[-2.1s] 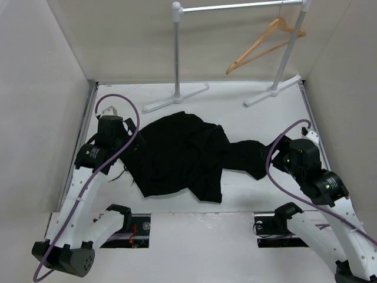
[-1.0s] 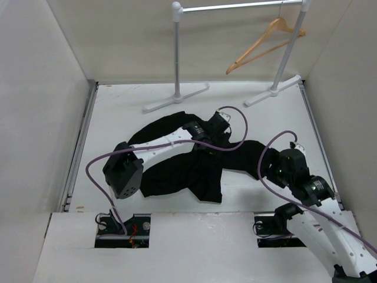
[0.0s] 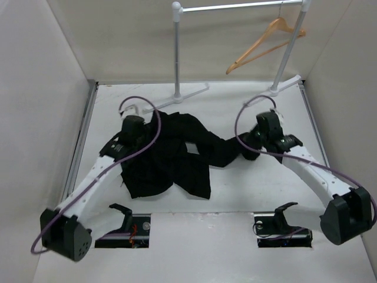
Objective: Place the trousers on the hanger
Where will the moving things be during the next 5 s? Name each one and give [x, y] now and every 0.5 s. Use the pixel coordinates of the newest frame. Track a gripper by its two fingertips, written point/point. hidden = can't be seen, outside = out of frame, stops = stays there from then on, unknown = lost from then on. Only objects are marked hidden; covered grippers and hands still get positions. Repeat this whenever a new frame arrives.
black trousers: [175, 153] [159, 153] [167, 160] [177, 156] [177, 156] [184, 150] [190, 146] [187, 151] [188, 148] [189, 128] [194, 136]
robot's left gripper: [149, 139]/[151, 138] [144, 163]/[145, 161] [191, 137]/[192, 136] [143, 154]/[152, 147] [132, 167]/[143, 159] [158, 180]/[162, 178] [152, 168]/[162, 161] [159, 166]/[173, 159] [168, 146]/[171, 145] [107, 95]/[108, 94] [89, 131]/[94, 122]
robot's right gripper: [243, 138]/[243, 138] [166, 123]/[181, 124] [220, 176]/[235, 180] [216, 182]/[226, 187] [228, 176]/[241, 182] [243, 142]/[243, 142] [153, 112]/[170, 114] [225, 166]/[237, 170] [222, 188]/[225, 189] [258, 95]/[258, 95] [271, 172]/[277, 176]

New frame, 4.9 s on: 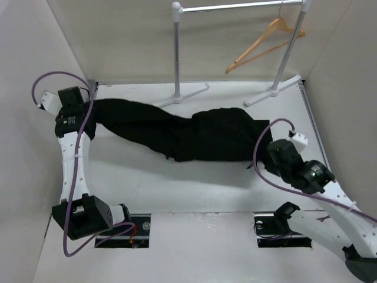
black trousers: [193, 133] [203, 153] [203, 153] [203, 158] [199, 159] [194, 163] [192, 165] [192, 165] [197, 168] [210, 171] [211, 172]
robot's left gripper: [83, 119]/[87, 111] [104, 152]/[113, 142] [117, 155]/[120, 153] [100, 167]/[102, 163] [138, 154]/[142, 151] [122, 178]/[125, 174] [154, 137]/[163, 130] [162, 135]/[171, 128] [186, 128]/[196, 122] [215, 146]/[226, 142] [230, 151]/[241, 147]
robot's right gripper: [268, 161]/[270, 161] [274, 170]/[277, 173] [251, 175]/[262, 182] [246, 190]/[254, 195] [245, 165]/[246, 165] [255, 151]/[267, 160] [229, 132]/[243, 138] [214, 137]/[215, 137] [251, 152]/[251, 152] [262, 180]/[262, 180] [260, 183]/[260, 183]

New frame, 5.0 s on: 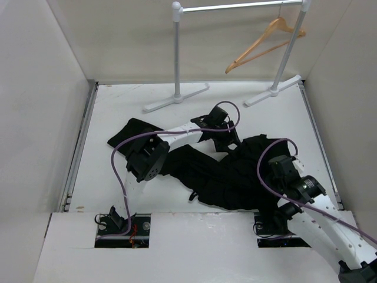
black trousers: [211, 172] [211, 172] [207, 167] [195, 159] [197, 160] [197, 160] [206, 160] [206, 162] [202, 148] [212, 163] [212, 163]
robot's left gripper: [232, 151]/[242, 147] [235, 154]/[237, 153] [206, 123]/[207, 122] [180, 107]/[183, 105] [142, 138]/[151, 132] [145, 151]/[155, 142] [163, 157]/[172, 152] [178, 146]/[180, 145] [174, 86]/[177, 85] [168, 126]/[182, 125] [152, 157]/[160, 151]
robot's right gripper: [260, 183]/[260, 183] [258, 181]/[258, 181] [255, 175]/[255, 175] [243, 156]/[245, 157] [238, 133]/[250, 140] [237, 139]/[238, 139] [272, 131]/[272, 131] [270, 140]/[270, 140] [273, 140]/[273, 140] [282, 141]/[282, 141] [281, 141]/[281, 141]

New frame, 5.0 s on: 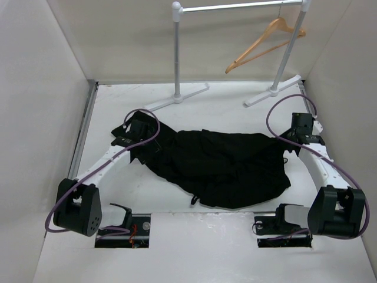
black trousers: [212, 163] [212, 163] [202, 150] [205, 152] [205, 152] [202, 155] [197, 159] [197, 159] [197, 159] [197, 160] [197, 163]
robot's left gripper: [152, 157]/[160, 151] [155, 158]/[156, 157] [147, 101]/[149, 100] [129, 122]/[144, 117] [121, 152]/[127, 144] [103, 174]/[104, 172] [106, 155]/[113, 144] [127, 124]/[133, 114] [139, 119]/[140, 118] [184, 121]/[189, 117] [151, 143]/[158, 134]
robot's right gripper: [281, 141]/[281, 141] [280, 142]/[280, 142] [278, 143]/[278, 143] [276, 142]/[276, 142] [259, 137]/[271, 146] [247, 165]/[254, 168] [259, 163]/[263, 166] [246, 162]/[251, 165] [241, 163]/[248, 166] [238, 161]/[245, 164] [238, 157]/[245, 161]

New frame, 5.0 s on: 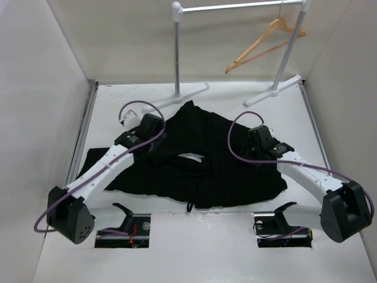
black trousers: [197, 163] [197, 163] [197, 162] [195, 159] [190, 156] [190, 156] [191, 154] [194, 147] stops
robot's left gripper: [153, 144]/[161, 136] [150, 159]/[154, 152] [154, 153]/[155, 151] [117, 104]/[118, 103] [86, 127]/[91, 118] [160, 147]/[169, 142] [192, 164]/[204, 163] [184, 175]/[195, 174] [175, 164]/[186, 161] [153, 166]/[163, 161] [129, 177]/[138, 168]
robot's right gripper: [238, 157]/[246, 160] [233, 160]/[241, 164] [232, 160]/[240, 164] [232, 159]/[240, 162] [236, 153]/[246, 158] [279, 134]/[285, 142] [283, 145]/[284, 146] [283, 117]/[288, 124] [297, 149]/[297, 149] [284, 164]/[287, 172] [290, 168]/[290, 168]

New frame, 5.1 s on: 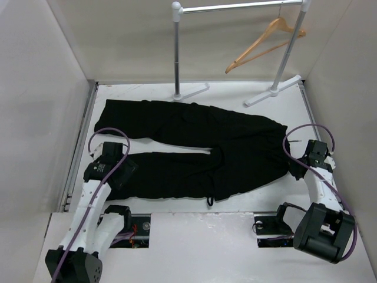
black trousers: [194, 147] [194, 148] [193, 150] [192, 150] [192, 146] [191, 134] [193, 124] [196, 122] stops
robot's left gripper: [125, 180]/[134, 170] [110, 193]/[114, 181] [107, 200]/[110, 188] [108, 199]/[110, 191] [96, 173]/[96, 171] [90, 134]/[91, 132] [106, 91]/[107, 90] [106, 115]/[114, 107] [118, 149]/[123, 138] [121, 134]/[124, 124] [115, 132]/[115, 131]
robot's right gripper: [290, 169]/[290, 169] [290, 170]/[290, 170] [276, 168]/[276, 168] [279, 169]/[279, 169] [282, 170]/[282, 170] [290, 146]/[290, 146] [291, 106]/[291, 106] [276, 114]/[278, 117] [266, 135]/[272, 145] [280, 123]/[284, 134] [281, 129]/[281, 129]

